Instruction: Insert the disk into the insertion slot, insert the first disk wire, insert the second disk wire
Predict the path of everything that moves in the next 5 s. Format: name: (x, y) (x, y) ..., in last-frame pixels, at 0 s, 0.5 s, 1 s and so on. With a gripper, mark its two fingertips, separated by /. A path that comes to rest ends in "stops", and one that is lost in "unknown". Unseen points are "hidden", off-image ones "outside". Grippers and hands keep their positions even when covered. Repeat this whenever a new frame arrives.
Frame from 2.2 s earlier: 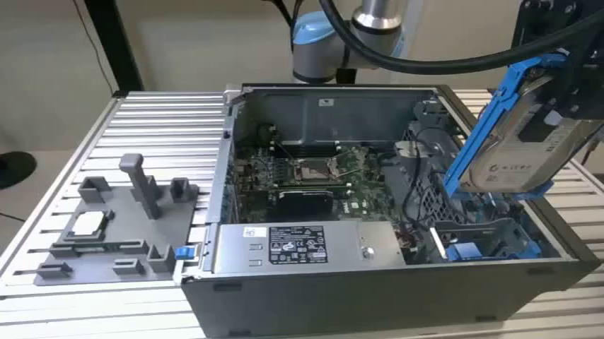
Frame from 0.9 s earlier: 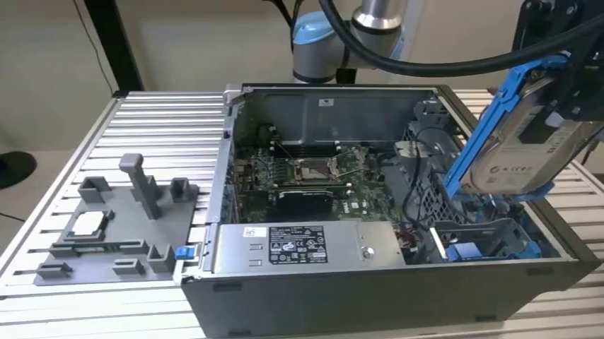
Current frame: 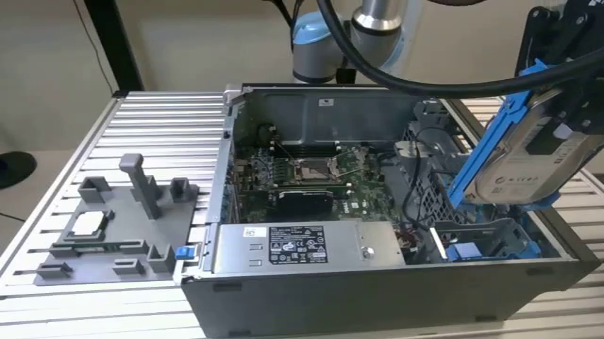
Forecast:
hard disk in blue caddy: (538, 142) (538, 150) (537, 157) (536, 163) (535, 165) (534, 166) (534, 167) (533, 167) (530, 171) (527, 176) (524, 179)
gripper: (526, 143)/(526, 143) (527, 150)/(527, 150) (525, 158)/(525, 158) (523, 164)/(523, 164) (522, 166)/(522, 166) (522, 167)/(522, 167) (522, 167)/(522, 167) (522, 167)/(522, 167) (519, 170)/(519, 170) (516, 176)/(516, 176) (514, 182)/(514, 182)

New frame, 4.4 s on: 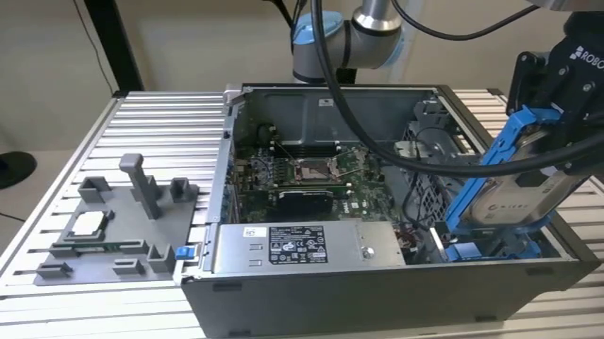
hard disk in blue caddy: (528, 175) (525, 179) (522, 182) (520, 185) (519, 187) (517, 187) (516, 189) (514, 191) (512, 193) (508, 197) (505, 202)
gripper: (516, 174)/(516, 174) (514, 181)/(514, 181) (513, 182)/(513, 182) (509, 182)/(509, 182) (506, 186)/(506, 186) (506, 186)/(506, 186) (504, 187)/(504, 187) (501, 189)/(501, 189) (498, 190)/(498, 190) (495, 194)/(495, 194) (491, 200)/(491, 200)

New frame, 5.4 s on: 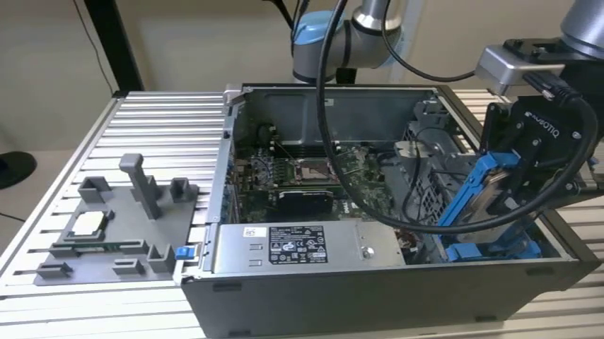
hard disk in blue caddy: (502, 205) (497, 213) (476, 238) (462, 256) stops
gripper: (488, 203)/(488, 203) (480, 192)/(497, 216) (476, 167)/(517, 224) (482, 155)/(526, 212) (477, 149)/(519, 203) (470, 148)/(509, 199) (465, 150)/(504, 201) (463, 150)/(500, 201) stops

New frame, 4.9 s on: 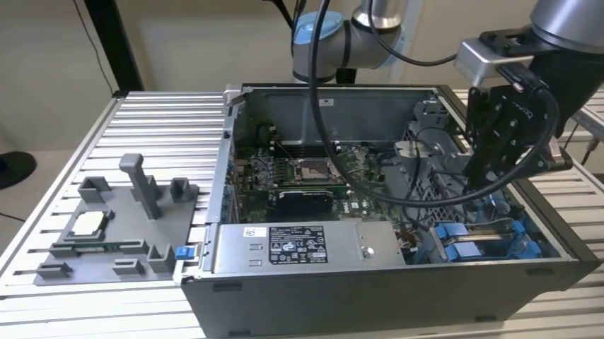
gripper: (460, 148)/(498, 200) (459, 149)/(499, 201) (459, 149)/(498, 201) (472, 180)/(472, 180) (475, 183)/(475, 183) (483, 193)/(483, 193) (493, 200)/(493, 200) (504, 205)/(504, 205) (511, 207)/(511, 207) (511, 207)/(511, 207) (505, 208)/(505, 208)

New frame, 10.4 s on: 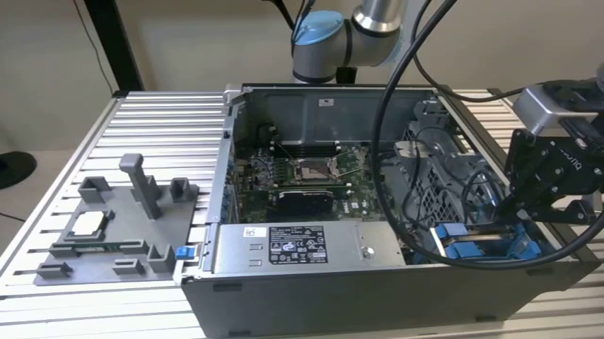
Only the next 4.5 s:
gripper: (503, 216)/(503, 216) (500, 215)/(500, 215) (499, 215)/(499, 215) (497, 216)/(497, 216) (496, 217)/(496, 217) (495, 218)/(495, 218) (493, 221)/(493, 221) (492, 220)/(492, 220) (498, 212)/(498, 212) (505, 202)/(505, 202)

